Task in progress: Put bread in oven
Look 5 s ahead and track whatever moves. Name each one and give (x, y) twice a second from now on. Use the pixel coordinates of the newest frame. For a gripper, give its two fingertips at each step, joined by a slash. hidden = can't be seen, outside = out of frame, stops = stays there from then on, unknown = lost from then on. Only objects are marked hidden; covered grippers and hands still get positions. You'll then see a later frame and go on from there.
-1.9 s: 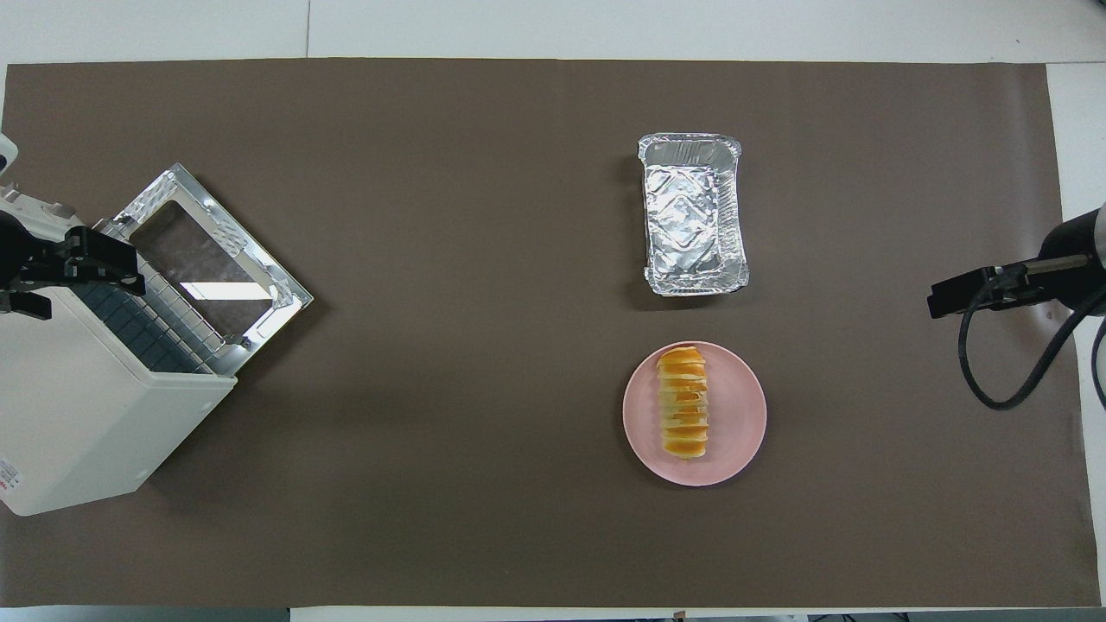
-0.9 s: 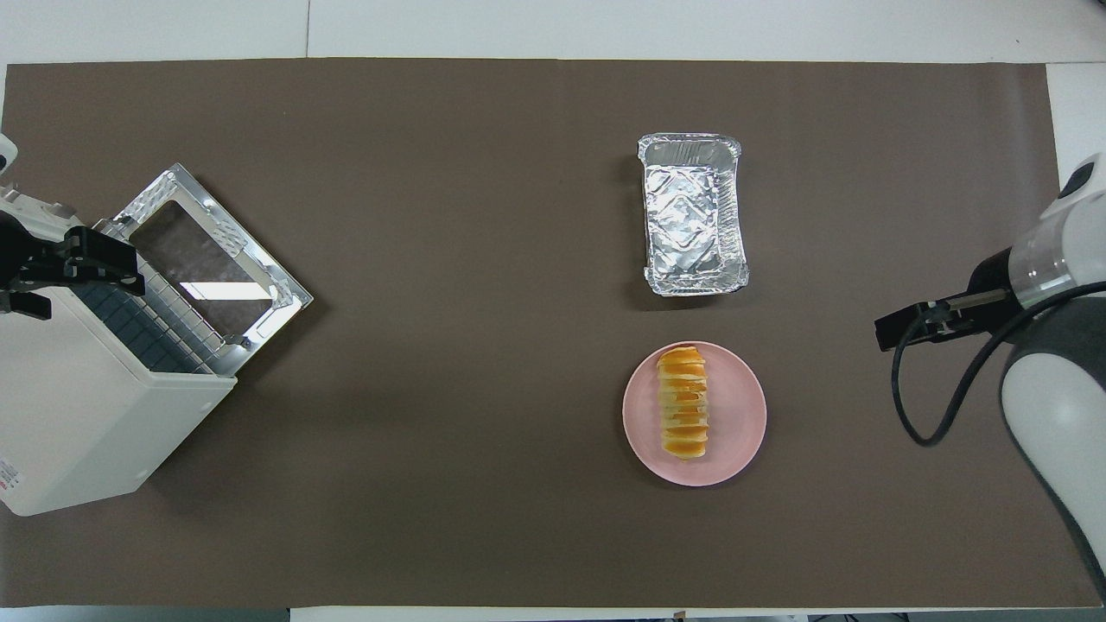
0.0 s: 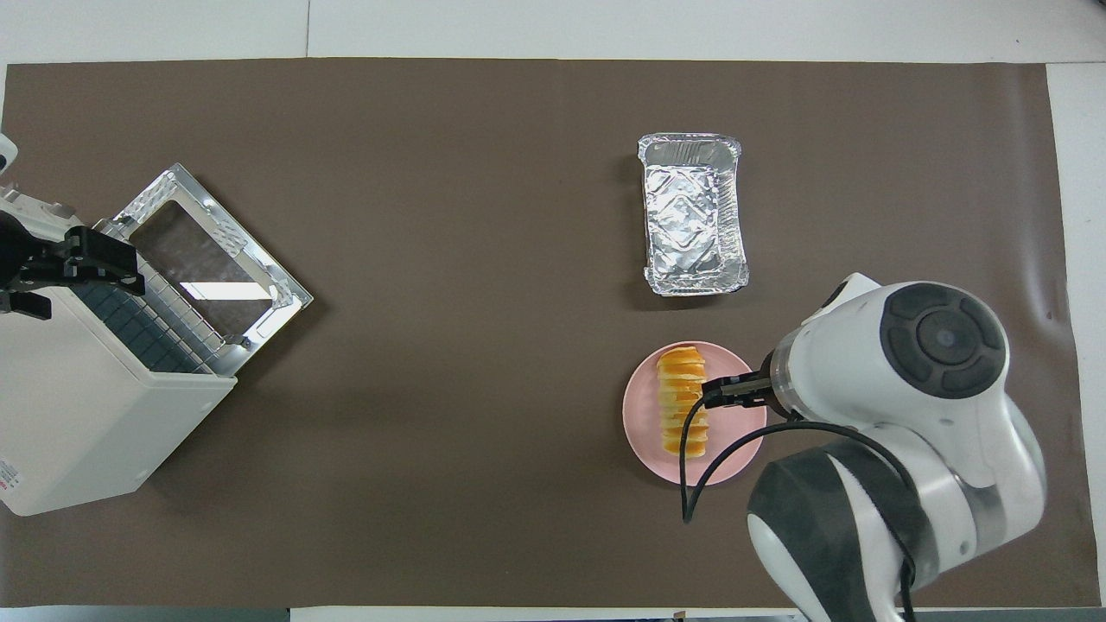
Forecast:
golden ridged bread loaf: (683, 401) (683, 401) (683, 401) (685, 397) (687, 391) (716, 287) (689, 215) (676, 197) (674, 201) stops
robot's right gripper: (752, 404)/(683, 410) (729, 410)/(666, 414) (722, 409)/(661, 414) (702, 406)/(670, 409) (697, 386)/(687, 386) (730, 279)/(720, 279) (697, 222)/(687, 223) (688, 201)/(679, 203) (684, 212)/(676, 214) (715, 204)/(668, 210) (781, 184)/(718, 188)

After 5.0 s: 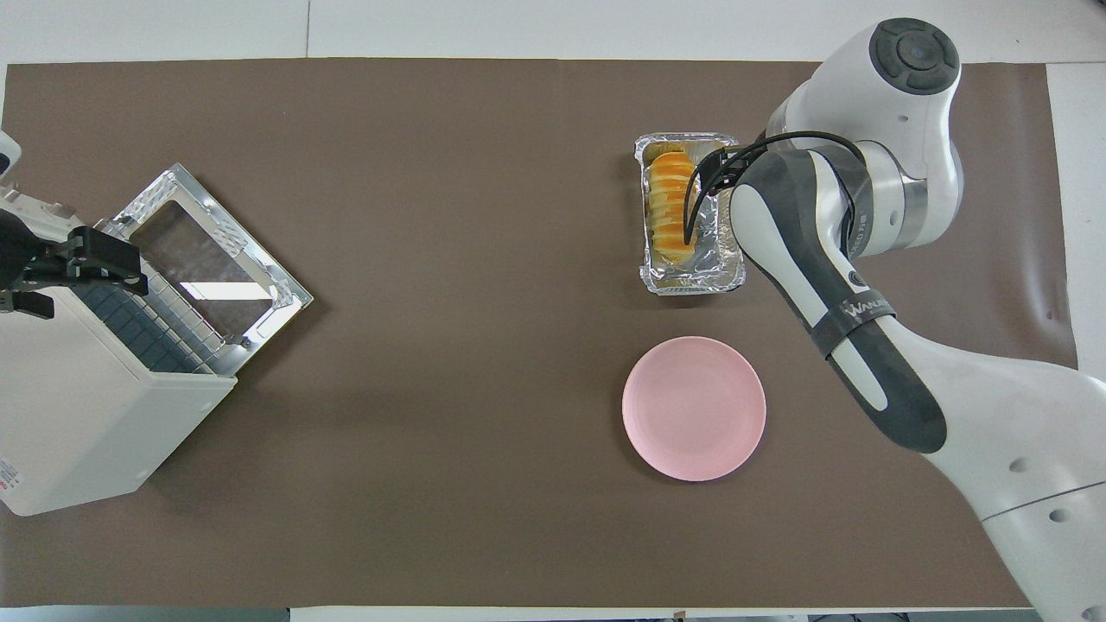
golden ridged bread loaf: (670, 207) (671, 207) (674, 208) (664, 210) (596, 214) (499, 238) (443, 268) (446, 280) stops
aluminium foil tray: (689, 213) (690, 213) (692, 214) (681, 215) (609, 220) (507, 246) (448, 278) (452, 291) stops
robot's left gripper: (137, 284)/(49, 307) (137, 284)/(49, 307) (137, 284)/(49, 307) (137, 284)/(49, 307) (137, 284)/(49, 307) (137, 284)/(49, 307) (137, 284)/(49, 307) (137, 284)/(49, 307) (137, 285)/(48, 307) (191, 286)/(101, 301) (405, 267)/(324, 277)
robot's right gripper: (781, 184)/(717, 187) (767, 205)/(709, 210) (743, 209)/(722, 211) (730, 209)/(729, 209) (703, 196)/(702, 196) (548, 242)/(547, 242) (494, 280)/(493, 280) (500, 288)/(499, 288) (532, 277)/(492, 270) (708, 217)/(637, 204) (901, 206)/(831, 220)

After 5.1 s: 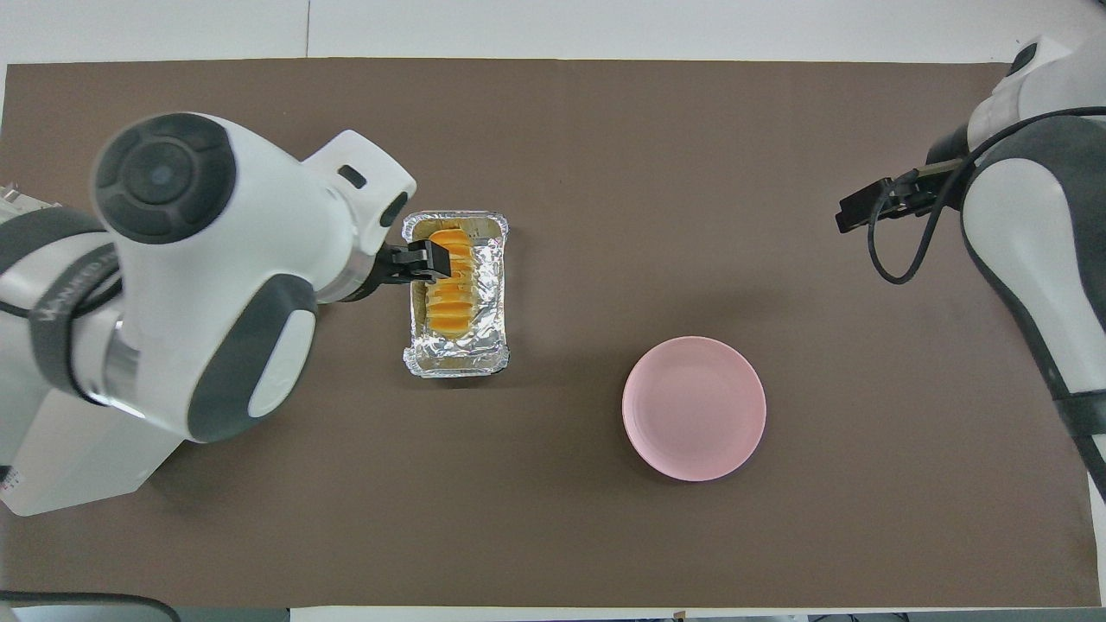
golden ridged bread loaf: (449, 283) (449, 283) (449, 283) (451, 282) (456, 278) (347, 252) (247, 252) (164, 268) (125, 296) (111, 310) (111, 311)
aluminium foil tray: (456, 294) (456, 294) (456, 294) (459, 291) (465, 284) (349, 257) (251, 254) (171, 266) (134, 291) (119, 299) (119, 300)
robot's left gripper: (429, 270)/(349, 279) (521, 285)/(456, 287) (544, 295)/(483, 297) (528, 308)/(500, 310) (510, 302)/(509, 302) (419, 240)/(418, 240) (281, 222)/(280, 223) (209, 233)/(208, 234) (175, 274)/(174, 275) (163, 294)/(162, 295) (166, 295)/(164, 297)
robot's right gripper: (915, 208)/(845, 223) (1002, 252)/(923, 274) (1009, 281)/(925, 290) (1021, 280)/(935, 288) (1035, 291)/(946, 301) (1042, 277)/(951, 288) (1040, 277)/(950, 288) (1031, 277)/(942, 288) stops

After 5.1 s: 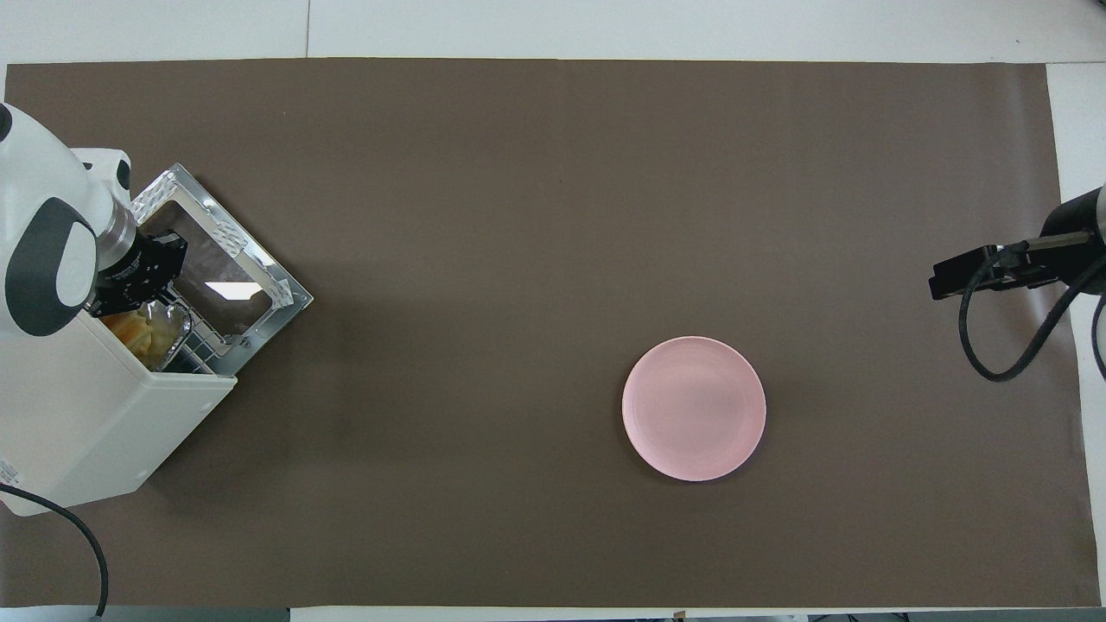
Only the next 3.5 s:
robot's left gripper: (166, 295)/(163, 297) (182, 266)/(137, 300) (170, 229)/(96, 267) (110, 278)/(21, 302) (48, 329)/outside (78, 318)/outside (87, 290)/outside (111, 267)/(20, 277)

